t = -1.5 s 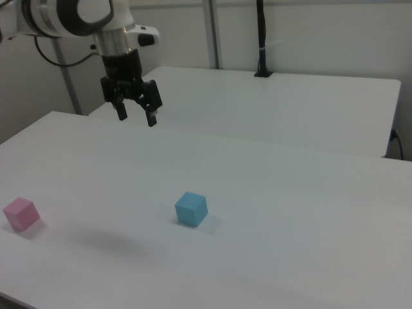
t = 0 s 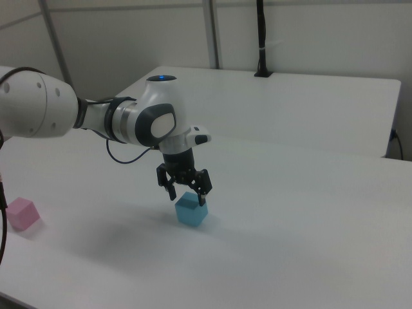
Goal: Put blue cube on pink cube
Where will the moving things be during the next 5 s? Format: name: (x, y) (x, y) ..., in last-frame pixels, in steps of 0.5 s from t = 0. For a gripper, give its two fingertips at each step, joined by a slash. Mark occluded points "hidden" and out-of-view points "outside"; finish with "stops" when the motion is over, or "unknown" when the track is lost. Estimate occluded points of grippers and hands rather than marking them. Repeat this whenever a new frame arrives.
blue cube: (191, 209) (191, 209) (190, 197) (187, 171) (173, 139) (135, 121) (87, 115) (42, 119) (16, 133) (0, 157) (2, 188)
gripper: (203, 205)/(176, 200) (207, 212)/(180, 207) (207, 214)/(188, 210) (204, 191)/(186, 188) (183, 133)/(163, 131) (152, 125)/(135, 122) (98, 119)/(83, 117) (51, 123)/(36, 120) (5, 136)/outside outside (8, 195)/outside

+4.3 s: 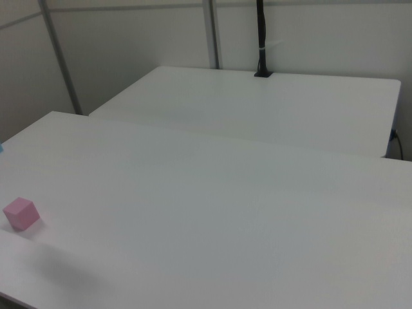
blue cube: (0, 143) (1, 185) (5, 190) (10, 194) (15, 197) stops
gripper: outside (5, 189)/outside (10, 195)/outside (14, 198)/outside (21, 201)/(8, 197) (24, 199)/(4, 193) (5, 159)/outside outside (84, 113)/(57, 110) (120, 112)/(92, 109) (135, 114)/(108, 110)

